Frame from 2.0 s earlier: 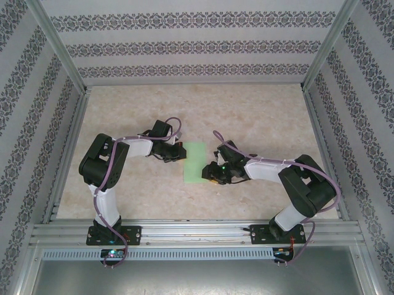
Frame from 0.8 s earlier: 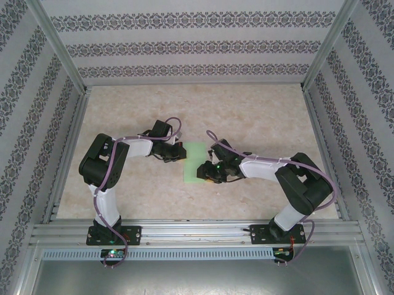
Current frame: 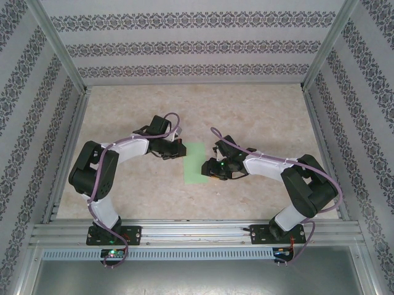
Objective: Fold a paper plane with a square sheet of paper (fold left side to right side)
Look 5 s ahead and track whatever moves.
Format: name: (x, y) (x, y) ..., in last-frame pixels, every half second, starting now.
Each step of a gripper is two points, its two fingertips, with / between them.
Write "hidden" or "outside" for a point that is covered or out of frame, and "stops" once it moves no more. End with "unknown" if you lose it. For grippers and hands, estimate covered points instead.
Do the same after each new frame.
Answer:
robot's left gripper: (186, 155)/(187, 155) (185, 165)/(185, 165) (185, 168)/(185, 168) (185, 168)/(185, 168) (185, 168)/(185, 168) (185, 168)/(185, 168) (185, 168)/(185, 168) (185, 168)/(185, 168) (184, 168)/(186, 167) (179, 161)/(187, 162) (192, 172)/(202, 180)
robot's right gripper: (203, 173)/(212, 176) (204, 174)/(212, 176) (204, 176)/(212, 178) (202, 178)/(210, 181) (202, 178)/(209, 180) (198, 177)/(205, 179) (198, 169)/(205, 172) (198, 161)/(204, 164) (201, 160)/(203, 161) stops

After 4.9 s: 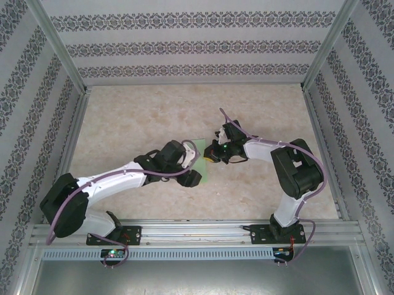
robot's left gripper: (189, 171)/(199, 179) (199, 172)/(208, 182) (199, 171)/(205, 178) (201, 171)/(202, 173) (200, 175)/(200, 175) (196, 173)/(196, 173) (195, 172)/(195, 172) (193, 171)/(193, 171) (192, 170)/(192, 170) (190, 168)/(190, 168) (189, 165)/(189, 165)
robot's right gripper: (203, 157)/(204, 157) (203, 157)/(204, 158) (204, 157)/(204, 158) (203, 157)/(205, 159) (208, 148)/(213, 151) (210, 169)/(210, 169) (200, 178)/(200, 178) (200, 179)/(200, 179) (203, 177)/(203, 177) stops

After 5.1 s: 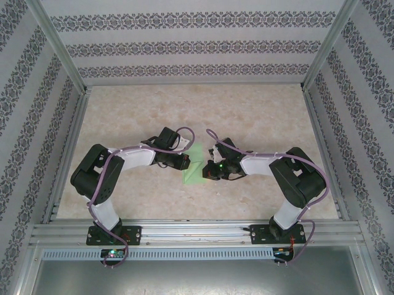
robot's right gripper: (203, 176)/(204, 176) (203, 176)/(204, 176) (203, 176)/(204, 176) (203, 176)/(204, 176) (203, 177)/(203, 177) (203, 177)/(203, 177) (203, 176)/(203, 176) (196, 167)/(196, 167) (191, 165)/(191, 165) (192, 166)/(192, 166) (194, 168)/(194, 168)

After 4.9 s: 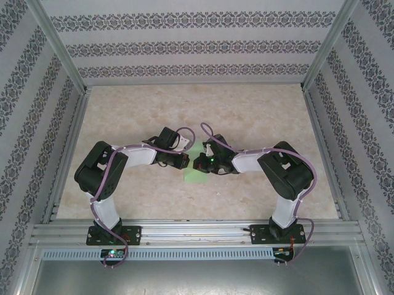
robot's left gripper: (187, 164)/(187, 164) (186, 162)/(188, 163) (181, 159)/(182, 159) (186, 174)/(187, 174) (190, 176)/(190, 176) stops

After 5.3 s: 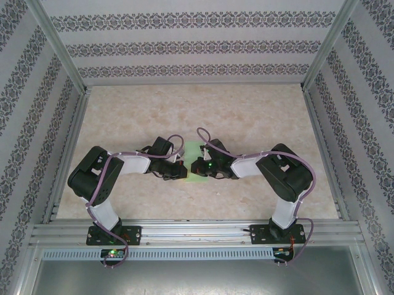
robot's left gripper: (187, 177)/(187, 177) (188, 177)/(188, 177) (188, 177)/(188, 177) (189, 177)/(189, 177) (188, 177)/(188, 177) (188, 177)/(188, 177) (188, 177)/(188, 177) (188, 177)/(188, 177) (188, 176)/(188, 176) (195, 175)/(195, 175) (195, 176)/(195, 176)
robot's right gripper: (192, 170)/(192, 170) (196, 167)/(197, 167) (203, 161)/(204, 162) (210, 156)/(211, 157) (199, 161)/(200, 161) (196, 163)/(197, 163) (193, 164)/(193, 164) (196, 164)/(197, 165) stops

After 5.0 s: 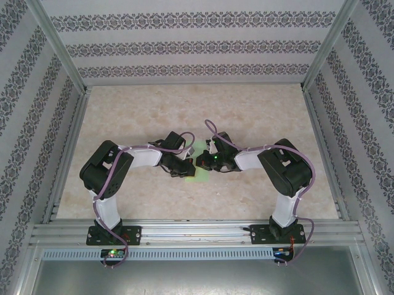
robot's left gripper: (195, 176)/(195, 176) (194, 177)/(194, 177) (190, 180)/(190, 180) (185, 180)/(185, 180) (180, 180)/(181, 179) (186, 170)/(190, 169) (192, 168)/(193, 168) (194, 160)/(194, 160) (193, 162)/(193, 162) (190, 163)/(193, 162) (177, 154)/(187, 151)
robot's right gripper: (196, 165)/(197, 165) (197, 165)/(197, 165) (197, 165)/(197, 165) (197, 165)/(197, 165) (200, 164)/(200, 164) (208, 153)/(217, 156) (211, 159)/(219, 162) (202, 159)/(210, 163) (197, 155)/(202, 158) (199, 155)/(200, 156) (203, 143)/(203, 143)

